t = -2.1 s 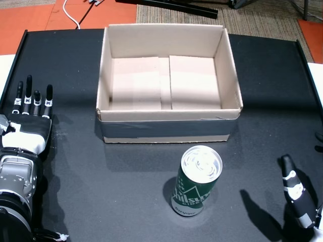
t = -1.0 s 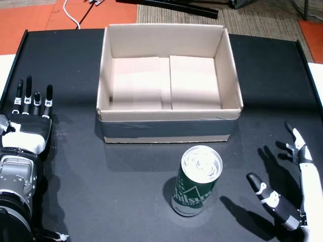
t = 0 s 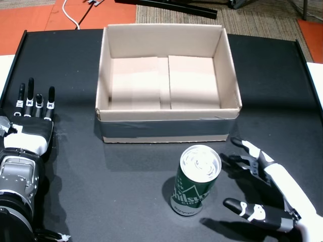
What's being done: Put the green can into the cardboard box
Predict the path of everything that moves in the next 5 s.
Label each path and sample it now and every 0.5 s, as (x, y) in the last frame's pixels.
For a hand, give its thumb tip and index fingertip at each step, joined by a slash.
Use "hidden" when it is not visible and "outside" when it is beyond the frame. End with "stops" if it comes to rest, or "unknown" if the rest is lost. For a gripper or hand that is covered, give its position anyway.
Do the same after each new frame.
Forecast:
green soda can: (195, 181) (195, 181) (193, 179) (191, 178) (190, 178) (191, 178) (192, 176) (196, 166) (192, 149) (188, 93) (190, 31)
left robot hand: (1, 111)/(23, 84) (1, 109)/(23, 83) (1, 109)/(23, 83) (1, 108)/(23, 80) (2, 105)/(23, 81) (3, 102)/(23, 82) (4, 100)/(23, 83) stops
right robot hand: (226, 202)/(232, 140) (198, 190)/(196, 126) (181, 189)/(177, 124) (171, 191)/(159, 137) (167, 191)/(155, 150) (165, 191)/(154, 163) (163, 187)/(155, 171) (160, 167)/(166, 156) (153, 156)/(159, 138) (145, 103)/(148, 82) (137, 39)/(144, 19)

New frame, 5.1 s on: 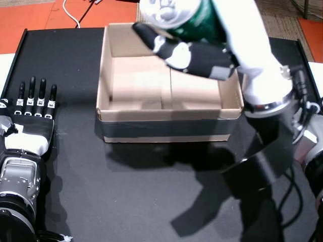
green soda can: (190, 18) hidden hidden (189, 13) (189, 32) (184, 42) (166, 65) (144, 94) stops
left robot hand: (5, 100)/(22, 83) (7, 100)/(24, 83) (9, 100)/(25, 83) stops
right robot hand: (135, 26)/(143, 6) outside outside outside (135, 40)/(154, 18) (132, 42)/(151, 20) (127, 41)/(151, 18) (124, 37)/(154, 13) (124, 37)/(154, 13) outside outside

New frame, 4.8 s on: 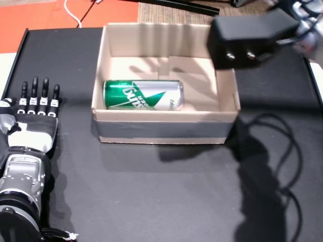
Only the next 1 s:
right robot hand: outside (254, 8)/(308, 0) (297, 82)/(322, 45)

